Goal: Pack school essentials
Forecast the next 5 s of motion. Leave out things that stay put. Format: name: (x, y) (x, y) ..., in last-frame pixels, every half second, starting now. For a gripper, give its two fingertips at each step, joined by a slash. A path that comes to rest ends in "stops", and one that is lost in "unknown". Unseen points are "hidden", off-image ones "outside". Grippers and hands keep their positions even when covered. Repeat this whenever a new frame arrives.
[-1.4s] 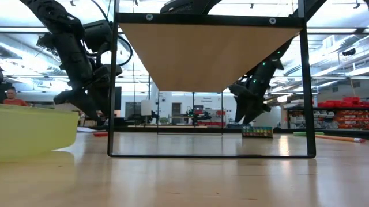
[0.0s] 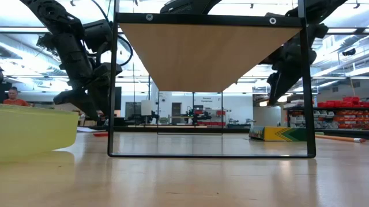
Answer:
yellow and green crayon box: (279, 134) (279, 134) (278, 134) (278, 133) (279, 130) (278, 118) (274, 94) (257, 56) (237, 16) (225, 8) (214, 9)
robot's left gripper: (98, 119)/(108, 113) (98, 119)/(108, 113) (98, 119)/(108, 113) (98, 119)/(108, 113) (98, 119)/(107, 113) (107, 93)/(114, 86) (125, 57)/(132, 51) (137, 36)/(144, 28) (145, 24)/(151, 10) (160, 6)/outside outside
robot's right gripper: (276, 98)/(271, 105) (288, 118)/(272, 121) (292, 132)/(272, 131) (292, 141)/(272, 139) (290, 141)/(274, 139) (301, 121)/(287, 122) (276, 97)/(282, 96) (254, 65)/(264, 65) (234, 19)/(242, 29) (214, 1)/(222, 15) (204, 7)/(217, 16)

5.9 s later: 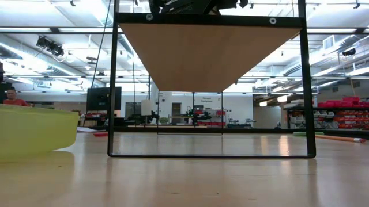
robot's left gripper: outside outside outside outside outside outside outside outside outside (29, 35)/(23, 18) outside
robot's right gripper: (195, 2)/(209, 11) (193, 3)/(206, 11) (192, 3)/(205, 11) (191, 3)/(205, 12) (192, 5)/(205, 13) (208, 5)/(220, 13) outside/(246, 5) outside/(253, 4) outside/(254, 5) stops

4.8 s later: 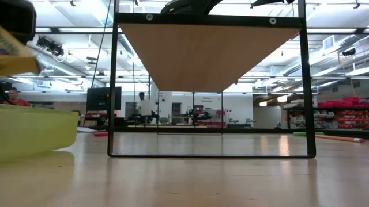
yellow and green crayon box: (14, 55) (15, 93) (14, 106) (13, 114) hidden hidden hidden hidden hidden hidden hidden
robot's left gripper: outside outside outside outside outside outside (18, 42)/(11, 13) (102, 48)/(101, 43) (102, 48)/(102, 47) (114, 56)/(114, 55) (125, 50)/(125, 49)
robot's right gripper: outside/(254, 6) outside/(253, 6) outside/(252, 5) outside/(252, 5) outside/(257, 11) outside/(261, 15) (255, 8)/(263, 22) (258, 42)/(272, 48) (272, 83)/(292, 86) (277, 99)/(299, 100) (280, 108)/(303, 110)

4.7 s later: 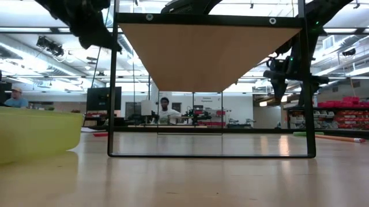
robot's left gripper: (120, 49)/(120, 48) (126, 52)/(126, 52) (128, 53)/(128, 53) (128, 43)/(128, 42) (128, 42)/(128, 41) (128, 42)/(128, 41) (127, 39)/(128, 38) stops
robot's right gripper: (278, 105)/(300, 106) (284, 113)/(307, 113) (285, 115)/(307, 115) (281, 114)/(303, 115) (273, 111)/(295, 114) (273, 111)/(294, 114) (274, 112)/(296, 114) (274, 111)/(295, 114) (282, 123)/(305, 125) (287, 128)/(311, 128) (287, 128)/(311, 128)

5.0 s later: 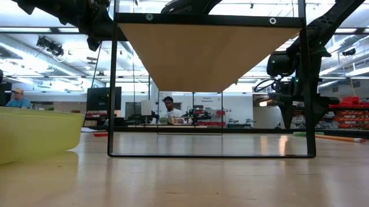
green eraser: (308, 134) (308, 134) (308, 134) (308, 134) (307, 133) (306, 132) (302, 125) (294, 119) (273, 101) hidden (228, 14)
robot's left gripper: (128, 37)/(128, 37) (128, 38)/(128, 37) (128, 38)/(128, 37) (127, 40)/(127, 39) (127, 41)/(127, 40) (127, 41)/(127, 40) (127, 41)/(127, 40) (127, 41)/(127, 40) (128, 39)/(128, 37) (130, 30)/(131, 25) (130, 21)/(130, 12)
robot's right gripper: (287, 128)/(311, 128) (287, 127)/(312, 127) (294, 128)/(316, 127) (295, 133)/(315, 133) (294, 134)/(311, 134) (295, 134)/(310, 134) (289, 125)/(303, 126) (284, 122)/(297, 123) (263, 98)/(275, 101) (240, 54)/(250, 61) (227, 13)/(236, 24)

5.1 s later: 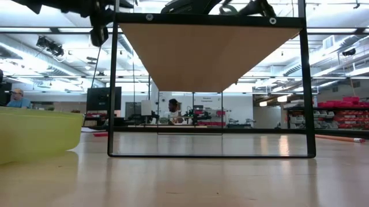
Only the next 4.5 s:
robot's left gripper: (132, 15)/(132, 6) (135, 8)/outside outside outside outside outside outside outside outside outside
robot's right gripper: (224, 6)/(232, 19) outside outside outside outside outside outside outside outside outside

